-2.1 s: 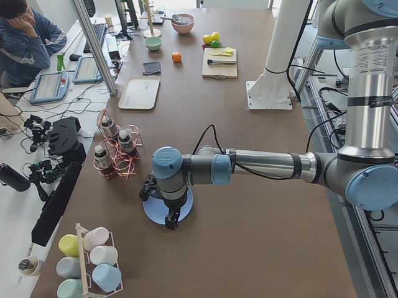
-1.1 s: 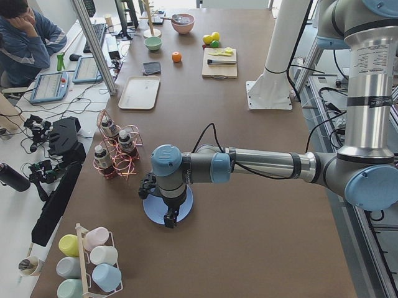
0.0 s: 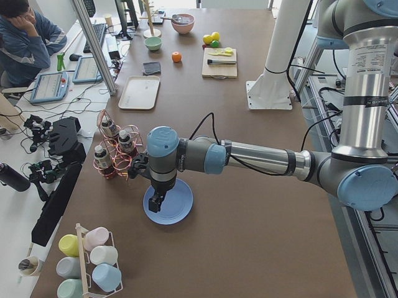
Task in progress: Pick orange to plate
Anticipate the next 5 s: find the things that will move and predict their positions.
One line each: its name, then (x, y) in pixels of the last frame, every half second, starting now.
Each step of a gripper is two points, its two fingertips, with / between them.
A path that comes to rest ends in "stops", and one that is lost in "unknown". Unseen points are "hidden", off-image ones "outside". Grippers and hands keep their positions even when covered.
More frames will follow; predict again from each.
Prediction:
blue plate: (168, 201) (168, 201) (168, 201) (168, 201) (168, 201) (168, 201) (168, 200) (170, 195) (172, 180) (175, 141) (178, 102)
robot's left gripper: (158, 210)/(169, 189) (150, 208)/(164, 188) (148, 216)/(160, 197) (156, 228)/(166, 209) (165, 231)/(173, 212) (164, 230)/(170, 213) (165, 232)/(169, 218) (165, 229)/(168, 220) (163, 204)/(163, 203) (164, 163)/(164, 162) (177, 118)/(177, 118)
robot's right gripper: (196, 3)/outside (195, 2)/outside (191, 5)/outside (188, 12)/(188, 8) stops

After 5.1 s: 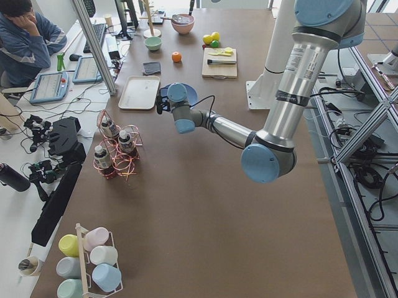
blue plate: (178, 96) (185, 88) stops
orange: (177, 57) (177, 57) (177, 57) (177, 57) (177, 57) (177, 57) (177, 57) (177, 57) (177, 57) (178, 60) (182, 73)
robot's left gripper: (179, 115)/(179, 114) (185, 103)/(185, 103) (185, 105)/(185, 98) (171, 116)/(172, 101) (155, 153)/(161, 136) (151, 182)/(159, 163) (153, 186)/(161, 167) (153, 187)/(161, 168) stops
robot's right gripper: (187, 15)/(187, 10) (187, 16)/(187, 11) (186, 18)/(187, 13) (180, 26)/(182, 21) (177, 40)/(178, 33) (173, 52)/(174, 45) (173, 58)/(174, 51) (174, 60)/(174, 53) (173, 60)/(174, 54) (173, 61)/(175, 55) (177, 75)/(181, 70)

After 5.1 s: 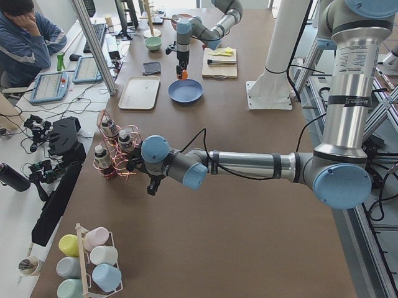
orange: (182, 74) (186, 87) (187, 89) stops
robot's left gripper: (155, 190)/(163, 171) (157, 192)/(164, 173) (157, 192)/(164, 173) (156, 194)/(163, 174) (155, 204)/(162, 183) (158, 230)/(167, 207) (168, 238)/(176, 215) (171, 233)/(177, 209) stops
robot's right gripper: (178, 78)/(181, 72) (182, 91)/(186, 84) (183, 92)/(186, 86) (180, 91)/(184, 82) (171, 76)/(176, 68) (169, 53)/(171, 46) (172, 30)/(172, 23) (183, 12)/(181, 6) (190, 4)/outside stops

